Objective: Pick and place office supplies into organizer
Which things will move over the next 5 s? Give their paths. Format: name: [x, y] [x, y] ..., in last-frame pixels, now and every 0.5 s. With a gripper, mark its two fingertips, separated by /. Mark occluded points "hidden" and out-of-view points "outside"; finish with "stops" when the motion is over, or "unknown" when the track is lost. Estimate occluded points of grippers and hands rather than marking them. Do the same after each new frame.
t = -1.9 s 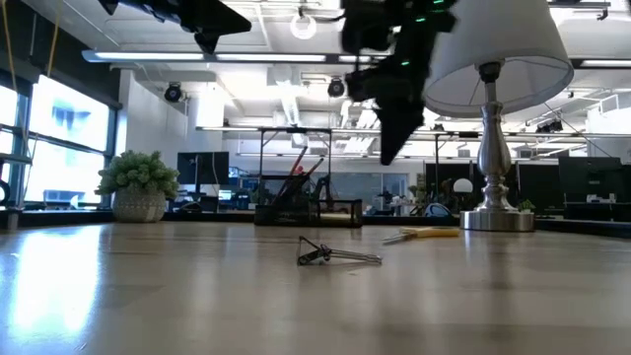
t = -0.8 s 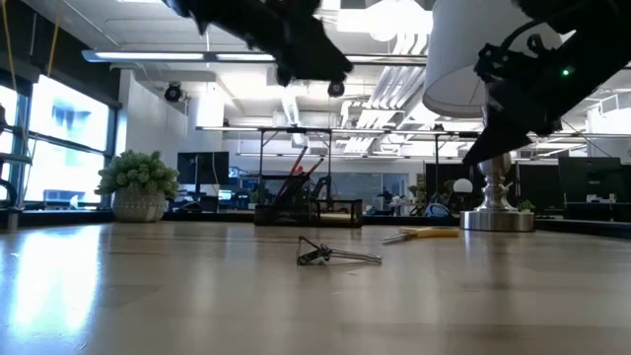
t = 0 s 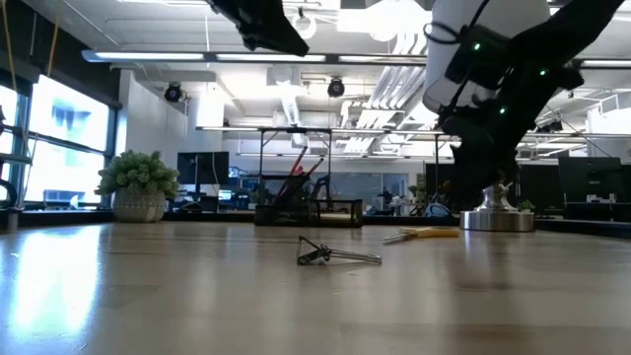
orange-handled scissors: [423, 234] [425, 235] [424, 235] [391, 193] [372, 80] [355, 53] [349, 56] [337, 53] [319, 64] [306, 64] [293, 63]
robot's left gripper: [305, 54]/[307, 52] [295, 44]/[296, 44] [271, 48]/[271, 48] [267, 49]/[267, 49] [275, 23]/[275, 23] [305, 49]/[302, 38] [323, 68]/[327, 48] [326, 65]/[332, 48] [324, 72]/[330, 58] [326, 71]/[327, 70] [304, 63]/[304, 62]
robot's right gripper: [446, 202]/[451, 204] [444, 227]/[449, 226] [448, 241]/[451, 240] [419, 197]/[419, 197] [396, 60]/[396, 60] [376, 25]/[376, 24] [371, 37]/[371, 37] [360, 34]/[360, 34] [342, 42]/[342, 41] [332, 42]/[334, 40] [322, 21]/[326, 23]

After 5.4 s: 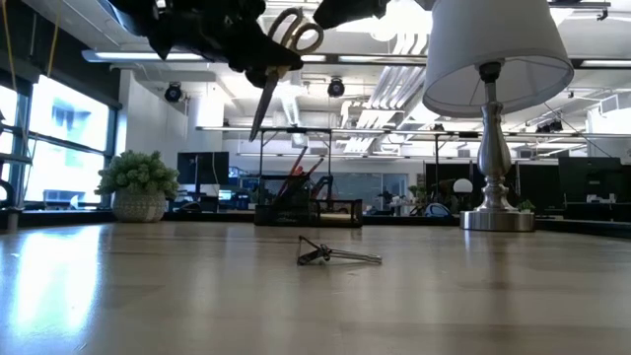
orange-handled scissors: [282, 63] [284, 67] [286, 70] [289, 86] [288, 105] [275, 121] [282, 123] [282, 123] [284, 124] [290, 125] [290, 143]
robot's left gripper: [300, 65]/[300, 64] [301, 62]/[300, 61] [299, 77]/[298, 74] [256, 57]/[257, 54] [260, 29]/[259, 23] [260, 22]/[259, 16] [260, 21]/[259, 15] [260, 22]/[258, 17] [259, 27]/[257, 21] [248, 20]/[246, 15] [243, 14]/[241, 8]
robot's right gripper: [315, 22]/[319, 28] [310, 32]/[312, 37] [309, 34]/[309, 34] [321, 63]/[321, 64] [304, 95]/[305, 95] [290, 101]/[290, 101] [297, 107]/[297, 107] [299, 123]/[299, 123] [302, 95]/[303, 95] [306, 98]/[307, 99] [300, 125]/[301, 125]

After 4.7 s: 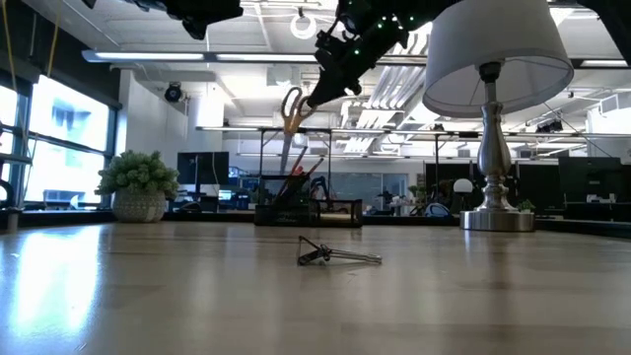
orange-handled scissors: [292, 125] [289, 155] [296, 167] stops
robot's left gripper: [243, 12]/[241, 6] [243, 14]/[241, 8] [243, 14]/[241, 8] [243, 15]/[241, 9] [242, 17]/[240, 11] [241, 20]/[239, 14] [245, 21]/[242, 14] [261, 19]/[258, 10] outside outside outside
robot's right gripper: [307, 103]/[308, 104] [302, 133]/[303, 133] [303, 135]/[306, 137] [307, 87]/[312, 91] [315, 90]/[318, 94] [361, 108]/[362, 112] [402, 120]/[399, 125] [387, 109]/[382, 121] [312, 177]/[311, 188] [308, 243]/[311, 237] [306, 242]/[307, 236]

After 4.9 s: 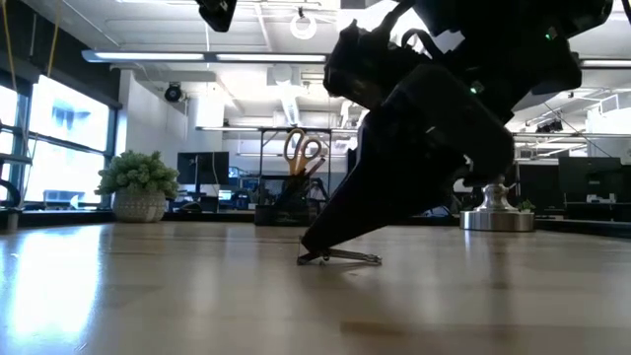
metal clip tool: [335, 253] [335, 253] [329, 254] [308, 226] [277, 155] [279, 145] [281, 149] hidden hidden hidden hidden
robot's right gripper: [309, 245]/[310, 239] [305, 239]/[306, 235] [298, 261]/[300, 254] [303, 260]/[304, 254] [260, 160]/[267, 157] [261, 137]/[268, 135] [269, 155]/[274, 153] [272, 154]/[278, 152] [272, 157]/[281, 153] [305, 103]/[311, 105] [398, 84]/[400, 92]

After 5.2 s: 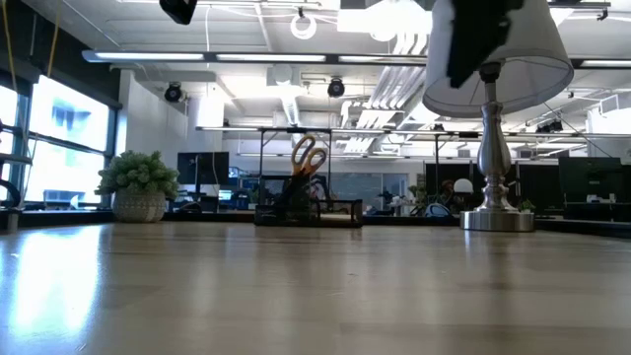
robot's right gripper: [450, 78]/[452, 87] [583, 72]/[585, 80] outside outside outside outside outside outside outside outside outside

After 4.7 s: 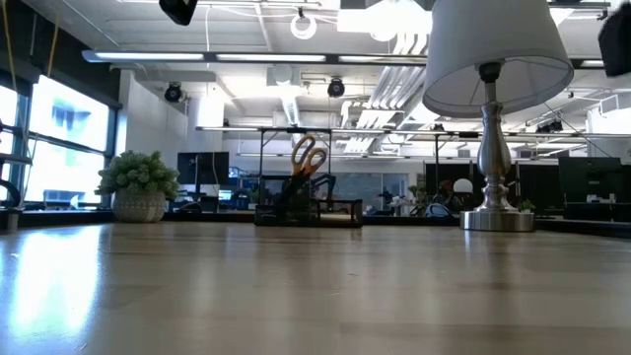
small dark blue item: hidden hidden hidden hidden [473, 188] [368, 149] [290, 152] hidden hidden hidden hidden
robot's right gripper: outside outside outside outside outside [312, 141]/[313, 141] [284, 150]/[284, 150] [282, 181]/[282, 181] [289, 185]/[292, 184] [285, 176]/[288, 173] [294, 133]/[297, 132]

